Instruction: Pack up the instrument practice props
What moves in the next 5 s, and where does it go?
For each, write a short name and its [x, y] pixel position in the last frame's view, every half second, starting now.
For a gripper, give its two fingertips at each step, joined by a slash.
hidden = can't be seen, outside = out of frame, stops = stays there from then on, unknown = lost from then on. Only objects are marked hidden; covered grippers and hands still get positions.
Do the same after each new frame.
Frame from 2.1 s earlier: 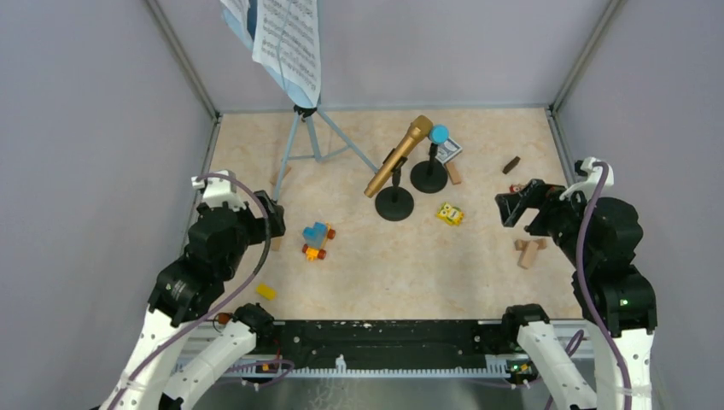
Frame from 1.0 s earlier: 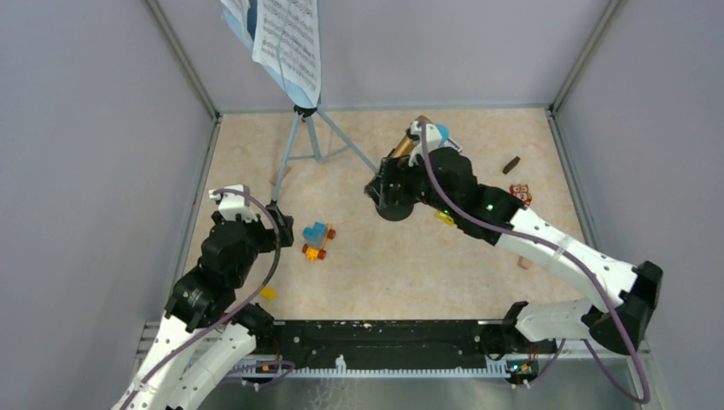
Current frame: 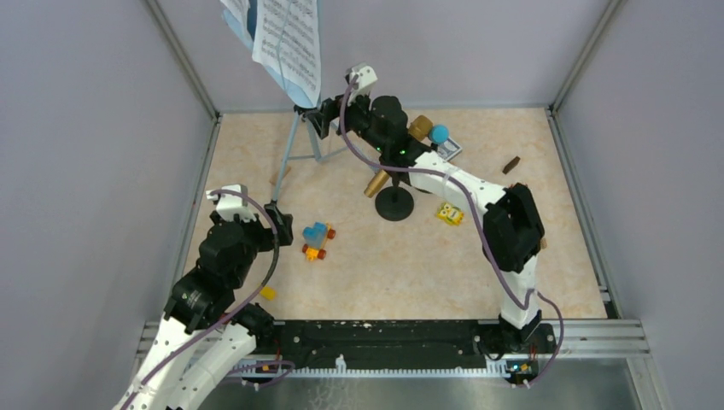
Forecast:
light blue music stand: [296, 93] [296, 93] [296, 93] [297, 94] [308, 102] [315, 107] [308, 104] [277, 108] [282, 137] [315, 166] [358, 178]
sheet music page: [288, 43] [288, 43] [288, 43] [289, 45] [308, 57] [322, 67] [303, 62] [258, 65] [271, 91] [320, 115] [386, 125]
sheet music page: [236, 11] [236, 11] [236, 11] [238, 12] [248, 19] [256, 26] [248, 23] [213, 23] [216, 36] [248, 53] [291, 64]
gold microphone on black stand: [397, 170] [397, 170] [397, 170] [397, 170] [397, 174] [398, 182] [400, 187] [400, 188] [400, 188] [400, 188] hidden
blue and orange toy block car: [317, 240] [317, 240] [317, 240] [317, 240] [317, 240] [317, 240] [317, 240] [317, 240] [317, 243] [325, 257] [343, 271]
robot's left gripper: [256, 218]/[290, 214] [256, 218]/[291, 214] [256, 218]/[291, 214] [256, 218]/[291, 214] [257, 217]/[292, 213] [259, 217]/[294, 214] [260, 218]/[294, 214] [260, 218]/[294, 215] [259, 217]/[293, 216] [282, 213]/[314, 220] [319, 223]/[342, 234]
robot's right gripper: [307, 114]/[333, 100] [293, 97]/[319, 84] [291, 90]/[312, 82] [291, 90]/[294, 88] [303, 112]/[306, 109] [312, 130]/[314, 126] [312, 120]/[314, 116] [274, 130]/[276, 126] [276, 157]/[279, 153] [311, 188]/[313, 184] [352, 193]/[354, 188]

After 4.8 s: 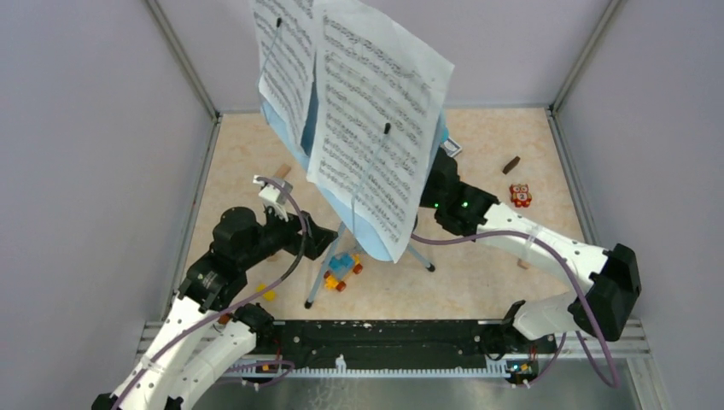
light blue music stand: [353, 181] [370, 172] [380, 164] [388, 144] [389, 128] [389, 120] [405, 119] [421, 118] [425, 118] [441, 116] [434, 118]
sheet music page: [378, 128] [404, 119] [417, 115] [427, 93] [424, 80] [420, 75] [440, 77] [458, 79] [463, 79] [488, 81] [481, 85]
sheet music page: [285, 63] [303, 65] [301, 66] [303, 60] [301, 55] [299, 53] [322, 51] [342, 50] [346, 50] [366, 50] [356, 52]
gold microphone on black stand: hidden hidden [400, 188] [400, 188] [398, 185] [396, 182] [401, 182] [406, 181] [407, 178] stops
yellow owl toy block: hidden [450, 214] [452, 214] [452, 211] [451, 202] [450, 196] stops
robot's left gripper: [311, 220]/[337, 231] [347, 233]/[367, 247] [368, 242]/[373, 245] [382, 223]/[386, 225] [384, 206]/[389, 207] [384, 203]/[387, 203] [390, 209]/[398, 210] [384, 221]/[406, 225] [376, 230]/[404, 237] [389, 237]/[402, 241] [390, 240]/[395, 242]
robot's right gripper: [344, 197]/[346, 192] [358, 193]/[359, 188] [361, 196]/[361, 191] [366, 177]/[367, 172] [367, 161]/[368, 156] [365, 158]/[367, 153] [375, 160]/[389, 139] [388, 180]/[405, 157] [400, 173]/[422, 154] [422, 194]/[447, 180] [431, 212]/[455, 199]

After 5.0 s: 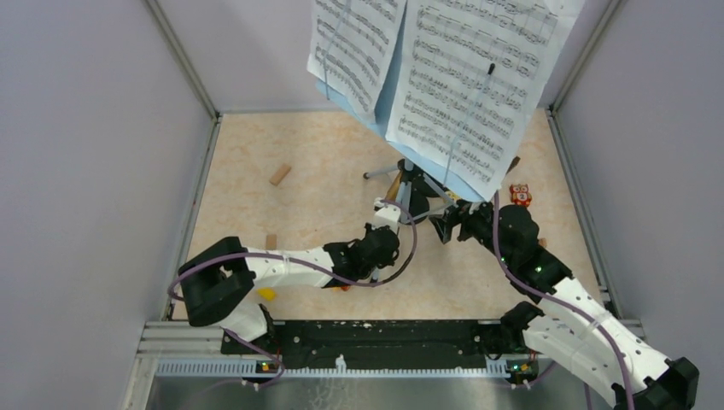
light blue music stand: [433, 118] [379, 127] [390, 120] [392, 109] [395, 98] [398, 100] [405, 103] stops
sheet music page: [480, 85] [401, 86] [420, 79] [429, 68] [439, 57] [438, 60] [436, 66] stops
sheet music page: [355, 52] [302, 57] [314, 51] [319, 44] [323, 38] [326, 38] [331, 38] stops
yellow owl toy block: [451, 194] [451, 194] hidden hidden [451, 179] stops
robot's left gripper: [388, 242]/[393, 244] [378, 247]/[382, 248] [380, 247]/[385, 248] [379, 242]/[382, 243] [377, 223]/[380, 223] [363, 239]/[388, 245] [353, 242]/[384, 249] [351, 224]/[381, 238] [353, 160]/[379, 181] [377, 158]/[402, 182] [369, 164]/[396, 190]
robot's right gripper: [430, 214]/[455, 201] [424, 212]/[445, 202] [428, 200]/[437, 197] [422, 188]/[428, 185] [415, 166]/[422, 163] [416, 180]/[429, 174] [422, 201]/[438, 193] [445, 205]/[461, 201] [486, 172]/[502, 165] [525, 95]/[532, 90] outside

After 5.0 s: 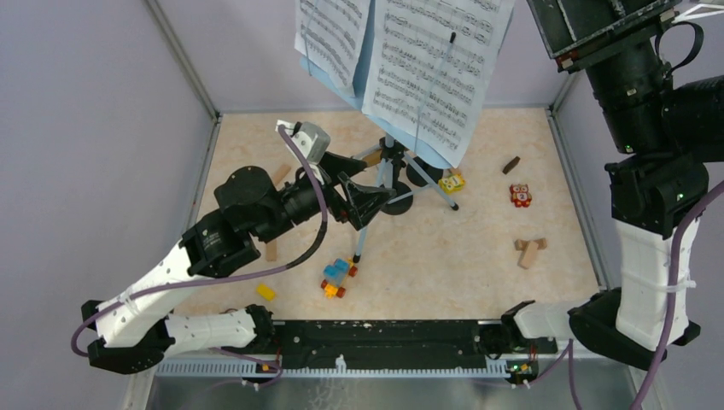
sheet music page: [436, 68] [436, 68] [436, 68] [435, 68] [434, 67] [437, 65] [439, 65] [440, 65] [448, 68] [509, 75] [511, 93]
robot's left gripper: [369, 164]/[396, 190] [366, 175]/[393, 200] [364, 177]/[390, 201] [362, 179]/[388, 203] [366, 173]/[391, 197] [381, 133]/[408, 158] [397, 96]/[430, 119] [422, 89]/[450, 103] [441, 94]/[441, 94] [431, 98]/[431, 98] [430, 98]/[430, 98]
robot's right gripper: outside outside outside [485, 22]/[495, 13] [476, 56]/[484, 50] [480, 66]/[485, 63] [483, 61]/[483, 61] [484, 61]/[484, 61] [490, 64]/[490, 64] [534, 94]/[534, 94] [519, 112]/[526, 108]

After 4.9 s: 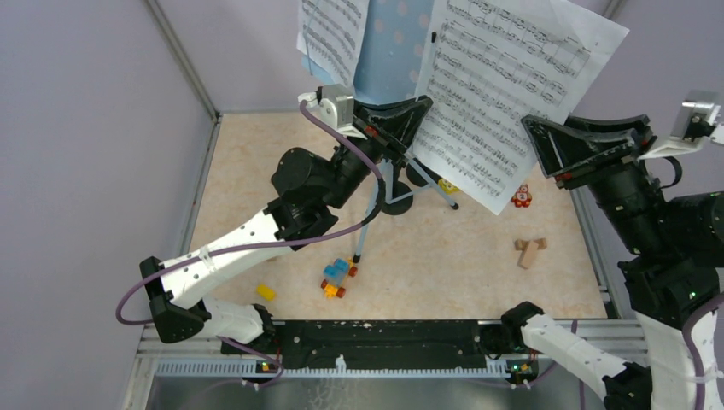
sheet music page: [510, 93] [521, 96] [593, 143] [522, 200] [484, 215] [480, 237] stops
robot's left gripper: [430, 98]/[430, 98] [430, 98]/[430, 98] [429, 98]/[429, 98] [420, 101]/[445, 117] [405, 113]/[442, 136] [381, 121]/[415, 140] [350, 130]/[385, 149] [339, 138]/[378, 160] [329, 147]/[369, 166] [318, 151]/[359, 164] [280, 126]/[318, 125]
robot's right gripper: [524, 113]/[530, 109] [513, 105]/[513, 105] [594, 164]/[594, 164] [532, 195]/[532, 195] [493, 211]/[493, 211] [497, 217]/[513, 230] [561, 162]/[578, 176] [545, 120]/[551, 88] [494, 83]/[483, 51] [384, 85]/[396, 61] [326, 73]/[356, 60]

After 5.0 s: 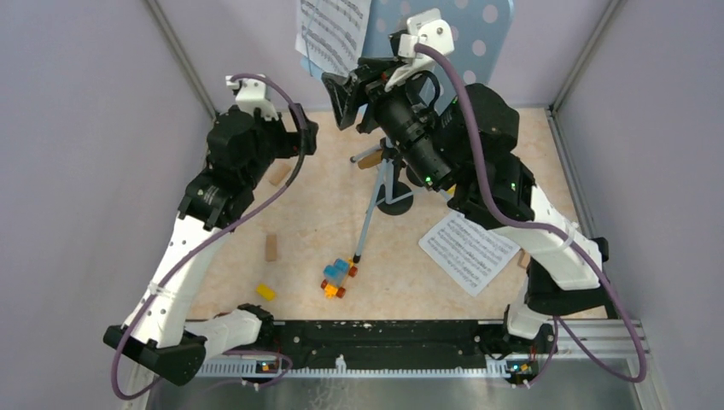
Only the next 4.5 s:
robot's left gripper: [277, 123]/[315, 123] [269, 90]/[308, 95] [267, 83]/[307, 92] [268, 79]/[309, 88] [262, 81]/[304, 88] [263, 86]/[304, 92] [265, 88]/[305, 94] [265, 88]/[305, 94] [258, 79]/[301, 86] [259, 65]/[303, 75]
robot's right gripper: [326, 73]/[356, 60] [331, 56]/[362, 51] [335, 43]/[361, 44] [325, 38]/[349, 41] [328, 48]/[347, 50] [341, 49]/[363, 52] [348, 35]/[375, 40] [334, 31]/[358, 34] [335, 20]/[350, 22] [345, 14]/[345, 14]

